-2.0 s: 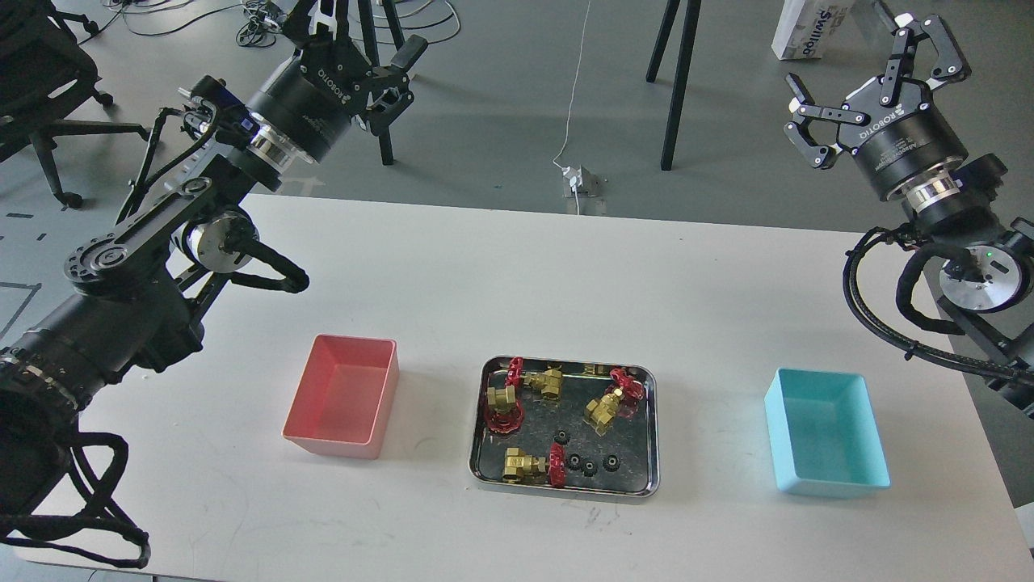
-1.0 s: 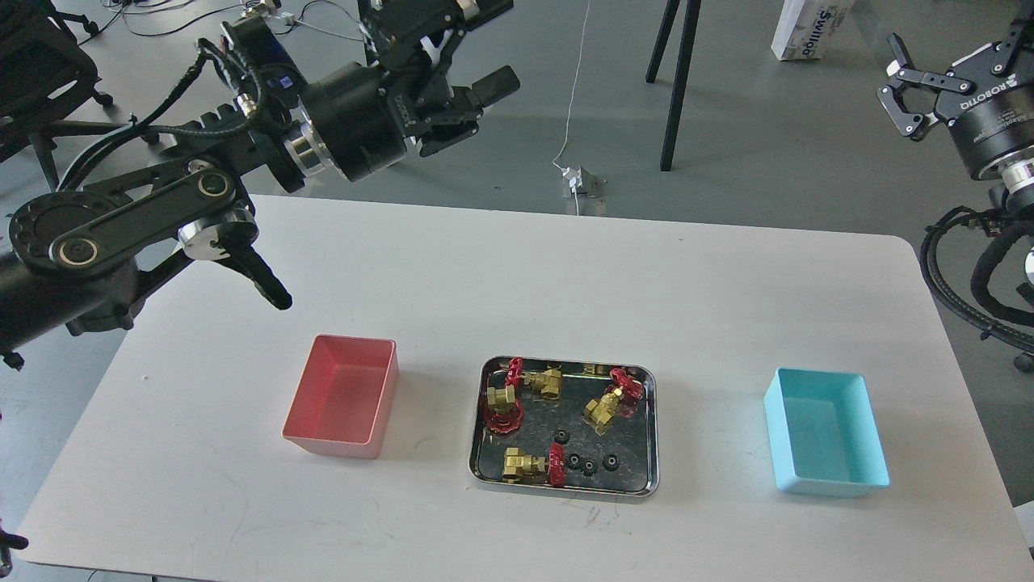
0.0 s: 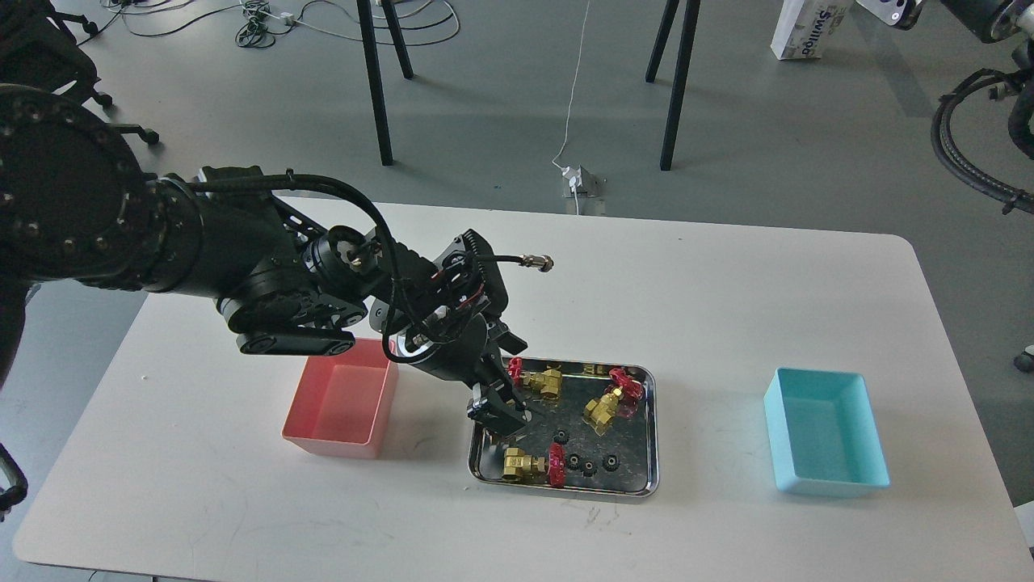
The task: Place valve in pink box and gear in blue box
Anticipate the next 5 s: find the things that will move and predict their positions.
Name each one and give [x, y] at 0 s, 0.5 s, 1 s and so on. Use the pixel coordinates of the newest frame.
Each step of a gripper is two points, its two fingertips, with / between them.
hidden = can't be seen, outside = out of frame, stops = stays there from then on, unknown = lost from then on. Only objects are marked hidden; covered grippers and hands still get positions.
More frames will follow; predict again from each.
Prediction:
brass valve with red handwheel: [502, 409] [502, 409] [502, 409] [502, 409] [502, 409] [503, 410] [507, 412] [498, 393] [462, 338] [388, 338] [359, 362]
robot's left gripper: [538, 397]/[519, 337] [523, 404]/[505, 357] [520, 399]/[503, 354] [518, 400]/[504, 365] [519, 403]/[506, 370] [510, 402]/[501, 378] [510, 396]/[507, 386] [504, 373]/[502, 367] [462, 312]/[459, 306] [380, 313]/[376, 308] [357, 341]/[354, 336]
robot's right gripper: outside outside outside outside/[831, 5] outside/[831, 8] outside/[841, 13] outside/[846, 16] outside/[849, 18] outside/[856, 3] outside outside

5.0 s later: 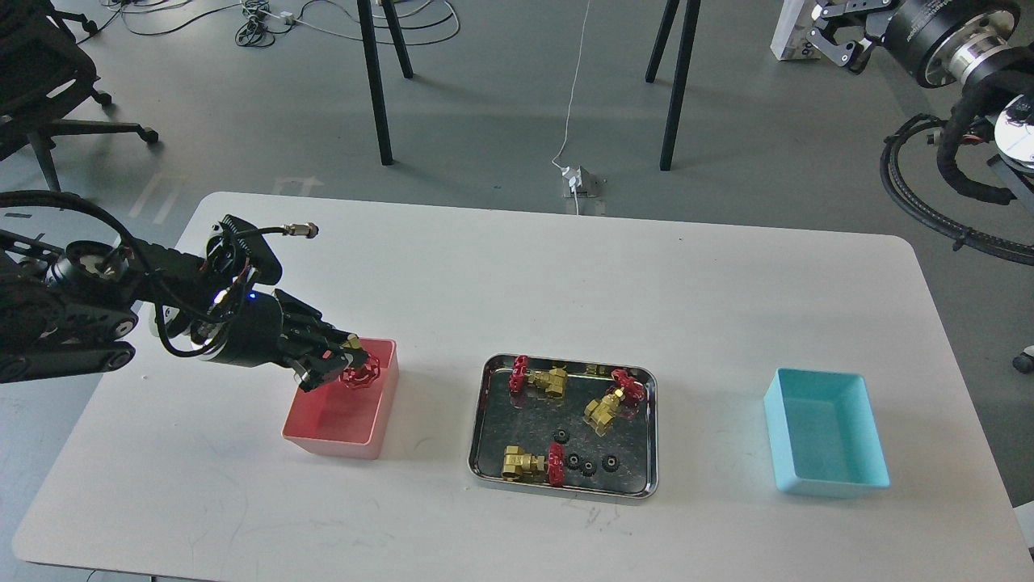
brass valve with red handwheel: [357, 364] [355, 374] [355, 383] [357, 393] stops
robot's left gripper: [355, 342]/[351, 337] [353, 353]/[349, 348] [353, 365]/[349, 358] [359, 374]/[346, 353] [375, 333]/[353, 306] [396, 71]/[376, 92] outside outside/[459, 11] outside/[460, 14] outside/[482, 24] outside/[490, 34]
robot's right gripper: outside outside outside outside/[829, 1] outside/[828, 8] outside/[829, 11] outside/[792, 49] [689, 83]/[712, 145] [635, 364]/[682, 328] [624, 454]/[643, 410] [601, 453]/[614, 418]

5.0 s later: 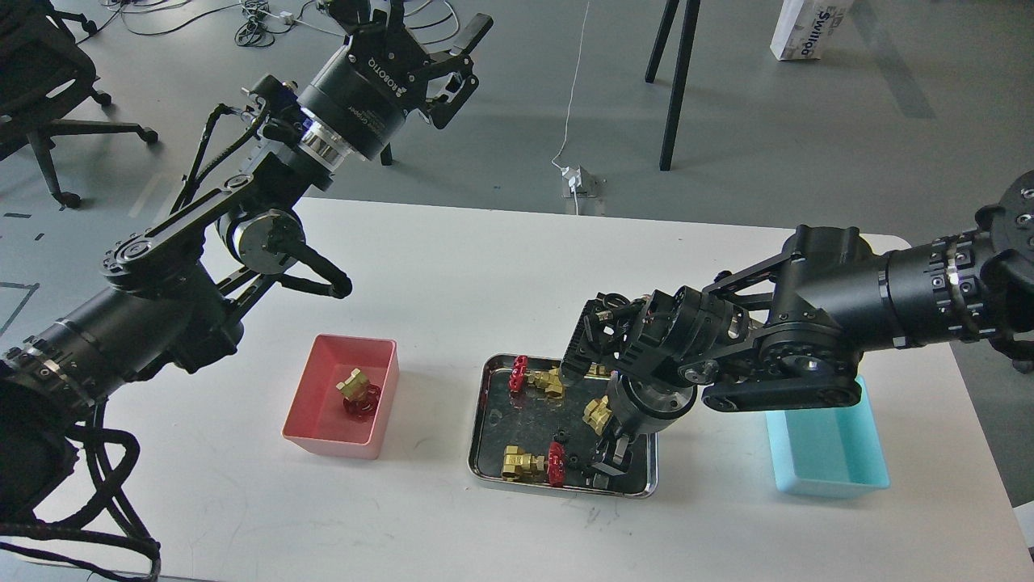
small black gear: hidden hidden hidden hidden hidden hidden hidden hidden hidden [583, 338] [753, 333]
robot's left gripper: outside/[490, 33] outside/[487, 41] outside/[485, 49] outside/[484, 55] outside/[485, 57] outside/[481, 60] outside/[482, 62] outside/[483, 67] [435, 0]/[483, 71] outside/[489, 70] [450, 6]/[498, 76]
robot's right gripper: [599, 453]/[612, 417] [616, 468]/[628, 434] [611, 469]/[623, 436] [607, 477]/[620, 444] [605, 477]/[618, 444] [609, 475]/[622, 443] [610, 469]/[619, 447] [611, 462]/[614, 455] [604, 454]/[606, 448] [566, 362]/[570, 358] [779, 304]/[785, 302]

